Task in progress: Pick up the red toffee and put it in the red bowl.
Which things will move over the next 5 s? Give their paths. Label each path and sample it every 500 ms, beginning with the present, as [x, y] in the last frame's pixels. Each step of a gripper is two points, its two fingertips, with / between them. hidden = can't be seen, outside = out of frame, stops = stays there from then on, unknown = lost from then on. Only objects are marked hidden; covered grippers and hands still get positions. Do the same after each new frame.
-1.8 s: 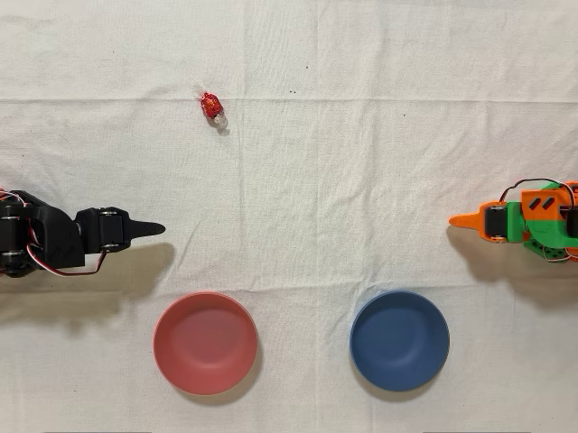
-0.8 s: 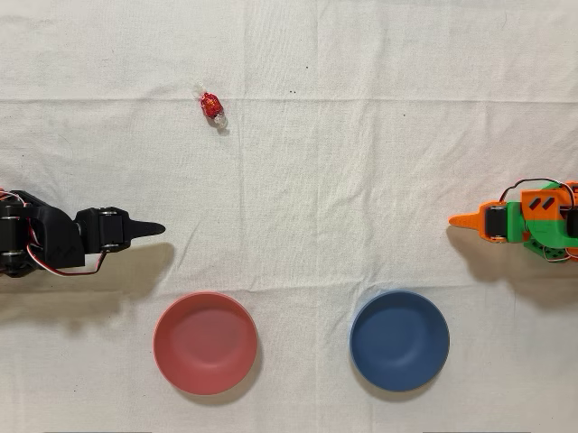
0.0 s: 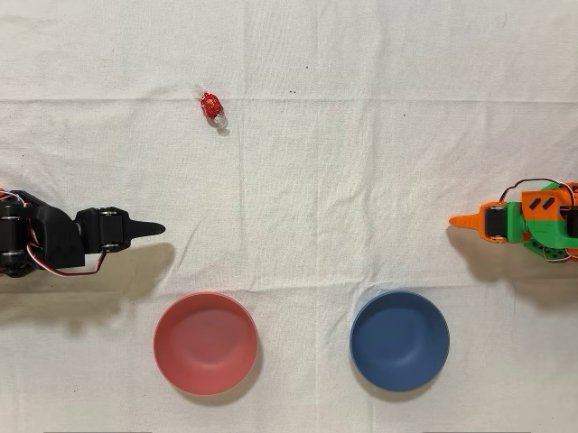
gripper: [162, 229]/[162, 229] [162, 229]/[162, 229] [164, 230]/[164, 230] [167, 207]/[171, 202] [179, 156]/[189, 144] [171, 116]/[183, 96] [178, 120]/[198, 90] [183, 120]/[202, 93] [191, 112]/[209, 84] [203, 107]/[220, 79] [209, 104]/[225, 75]

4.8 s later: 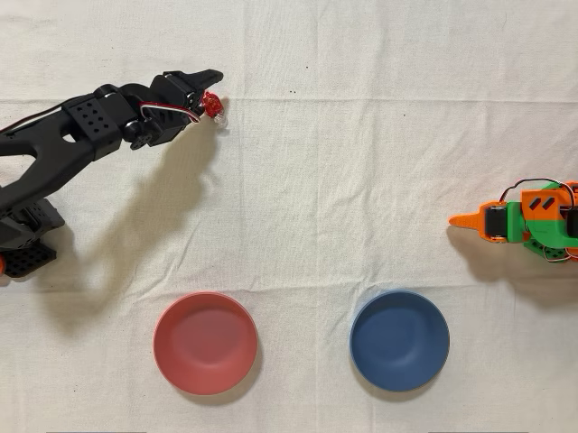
red wrapped toffee: [212, 106] [219, 103] [225, 101] [227, 101] [227, 102] [226, 108] [216, 134] [217, 203] [218, 272] [216, 333] [207, 355]
gripper: [206, 105]/[223, 77] [212, 103]/[227, 74] [215, 105]/[230, 76] [220, 109]/[236, 81] [227, 112]/[234, 100] [221, 117]/[226, 108] [214, 140]/[220, 132] [219, 201]/[226, 194] [225, 289]/[234, 286] [214, 336]/[222, 334] [201, 358]/[210, 358]

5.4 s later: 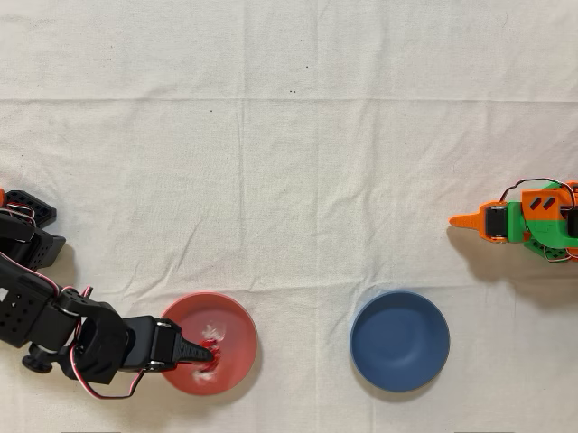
red wrapped toffee: [208, 355] [227, 340] stops
gripper: [199, 359]/[210, 359] [199, 358]/[224, 358] [198, 344]/[220, 346] [199, 272]/[203, 272] [177, 238]/[177, 238] [181, 227]/[181, 227] [173, 225]/[173, 225] [161, 223]/[161, 223] [162, 228]/[162, 228] stops

